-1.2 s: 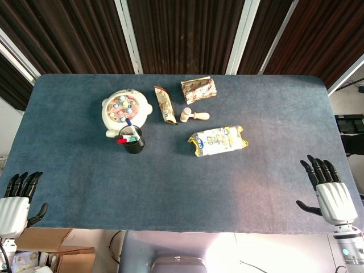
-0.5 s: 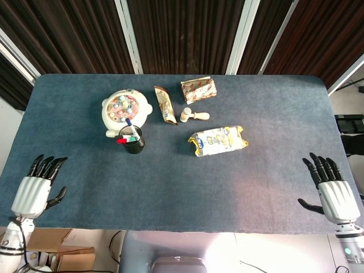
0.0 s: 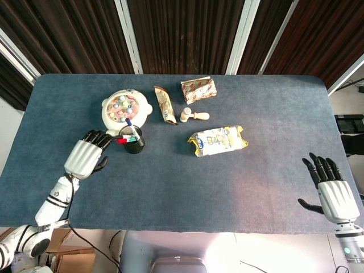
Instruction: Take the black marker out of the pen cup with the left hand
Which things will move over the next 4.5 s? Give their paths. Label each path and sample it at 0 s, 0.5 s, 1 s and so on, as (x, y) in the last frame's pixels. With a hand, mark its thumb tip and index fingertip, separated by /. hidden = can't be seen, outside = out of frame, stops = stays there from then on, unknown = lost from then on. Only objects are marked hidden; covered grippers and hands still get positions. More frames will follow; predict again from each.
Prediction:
black-capped white marker: (126, 138) (126, 138) (126, 138) (126, 138) (118, 139) (111, 146) (133, 156) (161, 149) stops
left robot hand: (107, 157)/(116, 138) (115, 147)/(123, 133) (118, 143)/(123, 132) (120, 141)/(123, 132) (116, 142)/(118, 133) (110, 147)/(110, 140) (134, 158)/(134, 150) (169, 151)/(172, 139) (149, 146)/(155, 118) (83, 153)/(82, 121)
right robot hand: (298, 200)/(303, 159) (299, 200)/(304, 159) (299, 201)/(304, 160) (301, 201)/(306, 160) (301, 201)/(306, 160) (300, 201)/(305, 160) (300, 201)/(305, 160) (302, 202)/(307, 162) (304, 203)/(310, 162) (305, 204)/(312, 163)

